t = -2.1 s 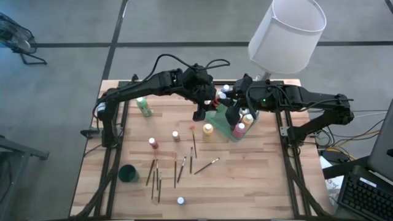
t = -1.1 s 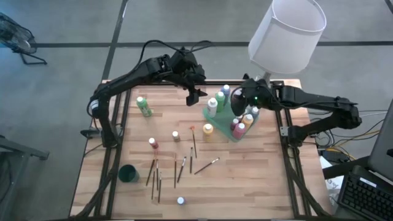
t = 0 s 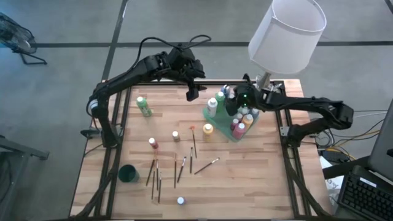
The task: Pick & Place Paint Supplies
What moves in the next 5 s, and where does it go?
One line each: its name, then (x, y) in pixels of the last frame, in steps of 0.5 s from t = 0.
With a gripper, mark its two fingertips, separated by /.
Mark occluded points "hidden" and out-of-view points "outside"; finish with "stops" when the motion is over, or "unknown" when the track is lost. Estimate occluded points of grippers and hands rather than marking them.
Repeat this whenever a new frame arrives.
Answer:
robot's left gripper: (204, 77)/(206, 87) (204, 77)/(205, 87) (204, 76)/(205, 87) (204, 77)/(205, 87) (200, 80)/(202, 90) (176, 94)/(176, 104) (168, 117)/(167, 128) (170, 131)/(168, 141) (173, 132)/(172, 141) (175, 134)/(176, 143) (180, 136)/(180, 144)
robot's right gripper: (228, 99)/(231, 97) (227, 101)/(230, 99) (227, 100)/(230, 98) (226, 101)/(230, 98) (229, 98)/(235, 93) (238, 92)/(242, 88) (235, 87)/(238, 83) (231, 85)/(233, 82) (232, 84)/(235, 80) stops

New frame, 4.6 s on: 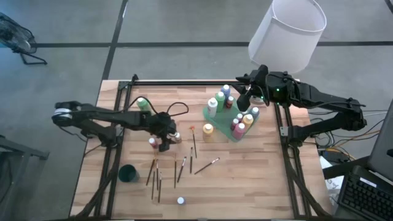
small brown paint bottle: (177, 138) (177, 137) (177, 137) (177, 134) (183, 118) (193, 101) (201, 99) (204, 98) (206, 97) stops
robot's left gripper: (177, 134)/(177, 143) (180, 136)/(180, 144) (181, 137)/(182, 144) (179, 135)/(178, 140) (188, 116)/(187, 121) (196, 103)/(196, 108) (203, 99)/(203, 105) (207, 97)/(206, 102) (211, 94)/(211, 100) stops
robot's right gripper: (232, 84)/(236, 79) (232, 84)/(235, 80) (233, 83)/(234, 80) (232, 83)/(234, 80) (227, 93)/(229, 88) (213, 96)/(215, 89) (207, 96)/(210, 88) (204, 95)/(206, 88) stops

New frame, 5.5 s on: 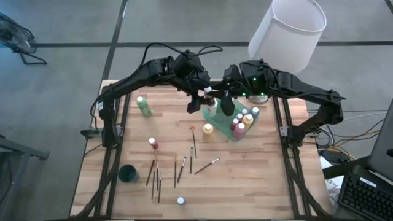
small brown paint bottle: (209, 96) (217, 92) (228, 117) (230, 122) stops
robot's left gripper: (211, 92)/(211, 102) (207, 84)/(207, 95) (202, 76)/(203, 87) (201, 71)/(203, 82) (196, 64)/(199, 75) (196, 55)/(199, 66) (182, 48)/(187, 58) (160, 48)/(167, 59) (161, 52)/(167, 62) stops
robot's right gripper: (209, 93)/(210, 89) (215, 90)/(216, 87) (229, 88)/(229, 88) (240, 88)/(240, 88) (238, 85)/(238, 85) (236, 86)/(236, 86) (226, 94)/(226, 94) (219, 101)/(219, 101) (224, 108)/(224, 108) (228, 115)/(229, 113) (226, 120)/(231, 116)

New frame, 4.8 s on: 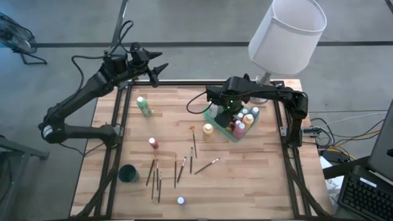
robot's right gripper: (230, 119)/(233, 116) (222, 121)/(228, 116) (222, 123)/(227, 119) (219, 119)/(225, 116) (222, 117)/(228, 115) (226, 120)/(233, 118) (223, 120)/(229, 117) (231, 116)/(236, 111) (240, 122)/(242, 115) (244, 126)/(245, 118) (243, 131)/(243, 123)

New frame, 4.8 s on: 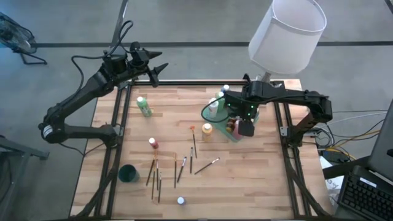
large pink paint bottle: (239, 131) (239, 131) (238, 131) (238, 130) (238, 131) (249, 147) (270, 158) stops
robot's right gripper: (243, 127)/(243, 120) (241, 133)/(241, 124) (241, 131)/(241, 126) (240, 130)/(240, 126) (242, 126)/(243, 122) (257, 141)/(259, 137) (275, 156)/(278, 153) (275, 155)/(278, 152) (276, 154)/(279, 151) (271, 153)/(278, 149) (259, 123)/(264, 120)

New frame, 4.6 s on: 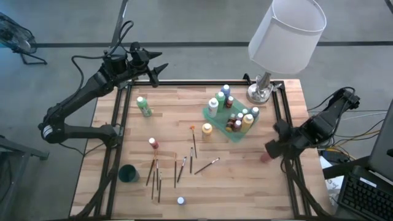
small maroon paint bottle: (236, 126) (236, 126) (236, 126) (236, 126) (236, 126) (236, 126) (237, 127) (243, 131) (249, 135) (253, 138) (249, 135)
robot's right gripper: (268, 148)/(275, 144) (255, 119)/(261, 114) (238, 121)/(239, 113) (236, 122)/(234, 115) (239, 126)/(236, 118) (239, 128)/(237, 122) (239, 128)/(238, 124) (238, 124)/(237, 120) (241, 127)/(241, 122) (261, 138)/(262, 134) (247, 131)/(248, 127)

